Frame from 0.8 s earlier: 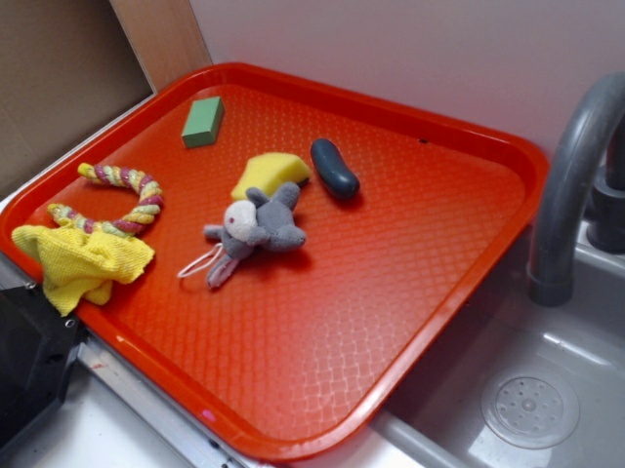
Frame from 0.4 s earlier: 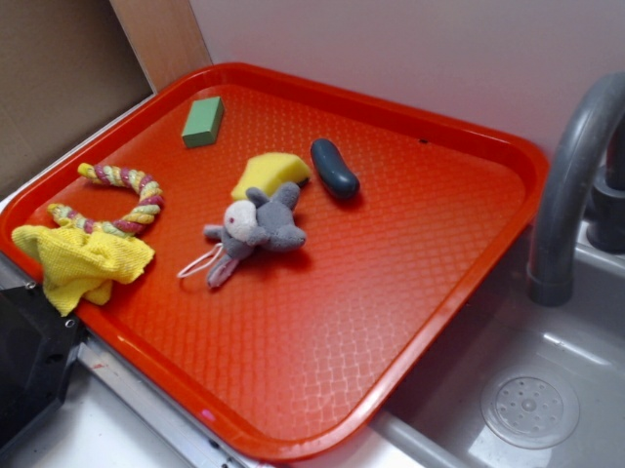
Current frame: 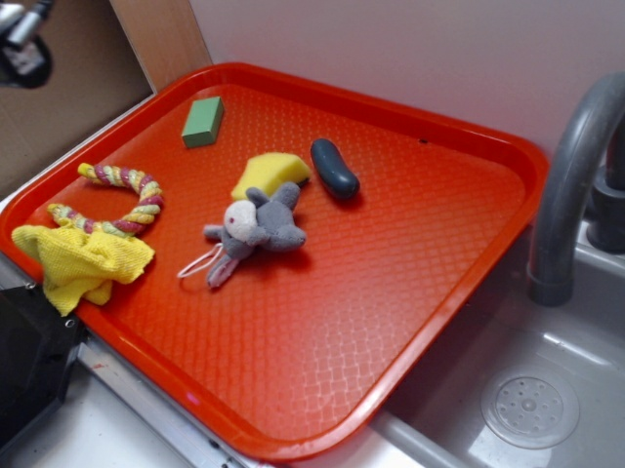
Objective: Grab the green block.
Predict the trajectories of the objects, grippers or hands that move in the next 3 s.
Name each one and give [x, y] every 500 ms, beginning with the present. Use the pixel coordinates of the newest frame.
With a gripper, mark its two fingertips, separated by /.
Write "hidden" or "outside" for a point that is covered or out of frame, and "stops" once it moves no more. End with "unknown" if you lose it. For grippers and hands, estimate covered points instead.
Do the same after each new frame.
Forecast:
green block: [203, 122] [203, 122] [203, 122] [203, 122] [204, 122] [198, 110] [192, 98]
robot's right gripper: outside/[29, 57] [18, 99]/[99, 85] [82, 107]/[156, 98] [128, 103]/[192, 96] [175, 111]/[230, 104] [202, 109]/[240, 106] [175, 62]/[214, 64]

